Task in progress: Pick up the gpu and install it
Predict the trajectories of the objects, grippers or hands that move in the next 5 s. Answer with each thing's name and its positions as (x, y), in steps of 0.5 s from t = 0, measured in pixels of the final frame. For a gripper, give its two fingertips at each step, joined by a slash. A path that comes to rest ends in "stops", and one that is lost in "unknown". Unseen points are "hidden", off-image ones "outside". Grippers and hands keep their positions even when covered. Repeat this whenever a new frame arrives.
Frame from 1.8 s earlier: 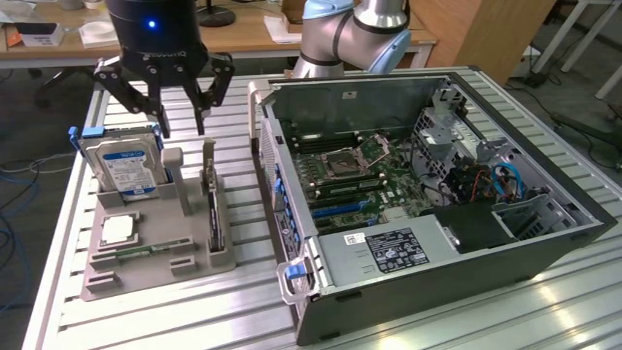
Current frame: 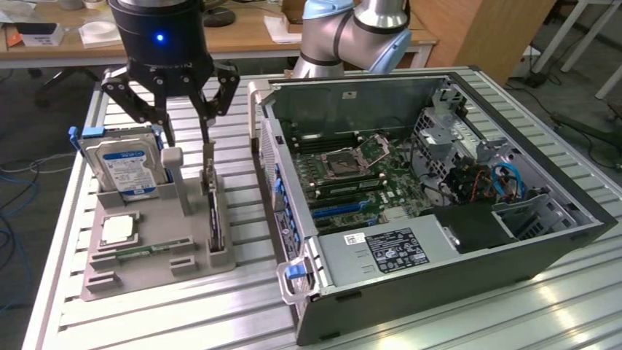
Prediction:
gripper: (205, 145)/(175, 149) (206, 146)/(176, 150) (206, 147)/(176, 151) (206, 148)/(176, 151) (207, 152)/(177, 156) (207, 153)/(177, 156) (207, 153)/(177, 157) (207, 155)/(178, 159) stops

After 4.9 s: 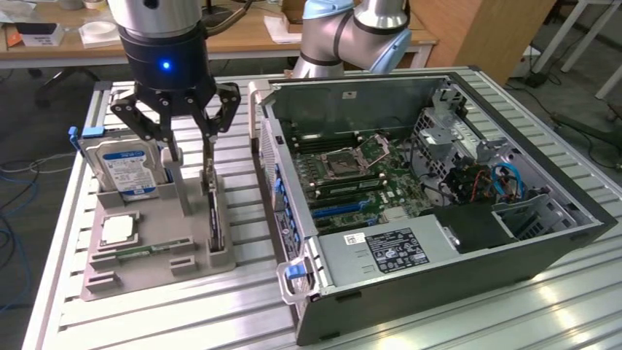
gripper: (208, 159)/(179, 163) (208, 160)/(179, 164) (208, 161)/(180, 165) (208, 162)/(180, 166) (209, 163)/(180, 167) (209, 164)/(180, 168) (209, 165)/(181, 169) (209, 166)/(181, 170) (209, 167)/(181, 171) stops

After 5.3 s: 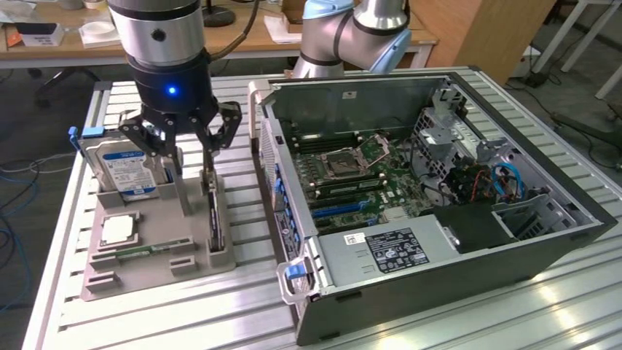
gripper: (210, 172)/(183, 176) (211, 175)/(183, 178) (211, 177)/(184, 180) (211, 179)/(184, 182) (212, 180)/(185, 184) (212, 182)/(185, 186) (212, 184)/(186, 187) (213, 185)/(186, 189) (213, 187)/(187, 191) stops

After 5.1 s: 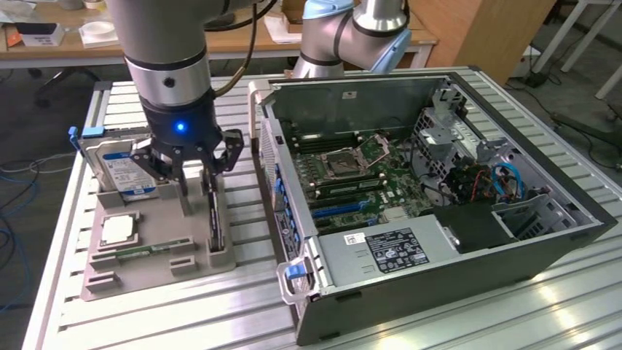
gripper: (214, 191)/(188, 195) (214, 194)/(189, 198) (215, 195)/(190, 199) (218, 196)/(192, 200) (219, 200)/(193, 204) (220, 202)/(194, 206) (221, 207)/(195, 211) stops

